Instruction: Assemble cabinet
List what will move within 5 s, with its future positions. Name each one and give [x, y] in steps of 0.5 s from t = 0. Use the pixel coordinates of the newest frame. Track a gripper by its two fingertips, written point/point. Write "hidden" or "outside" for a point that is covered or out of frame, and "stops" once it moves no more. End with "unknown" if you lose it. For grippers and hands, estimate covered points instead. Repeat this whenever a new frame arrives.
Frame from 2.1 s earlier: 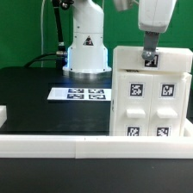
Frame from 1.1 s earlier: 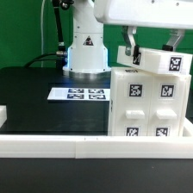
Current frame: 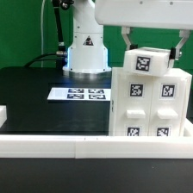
white cabinet top: [150, 62] [153, 62] [156, 62] [158, 62] [161, 63] stops
white cabinet body with doors: [150, 107] [152, 107] [155, 107] [157, 107] [159, 107] stops
gripper: [136, 55]/[170, 58] [141, 56]/[169, 58] [148, 56]/[170, 58] [161, 57]/[169, 57] [167, 57]/[163, 58] [169, 57]/[163, 59] [176, 42]/[171, 39] [170, 44]/[181, 40] [164, 44]/outside [154, 47]/outside [152, 48]/outside

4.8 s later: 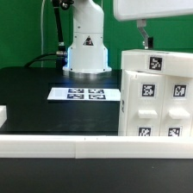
gripper: [154, 47]/outside [153, 48]/outside [157, 53]/[186, 49] [152, 62]/[176, 57] [154, 64]/[171, 60] [150, 64]/[172, 61] [146, 63]/[176, 62] [143, 63]/[177, 63] [144, 63]/[178, 64] [146, 62]/[176, 65] [150, 62]/[172, 65]

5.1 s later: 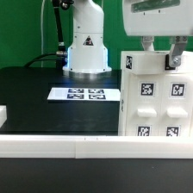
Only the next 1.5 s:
gripper: [152, 62]/[171, 65] [160, 62]/[166, 66] [161, 62]/[165, 67] [161, 63]/[166, 69]

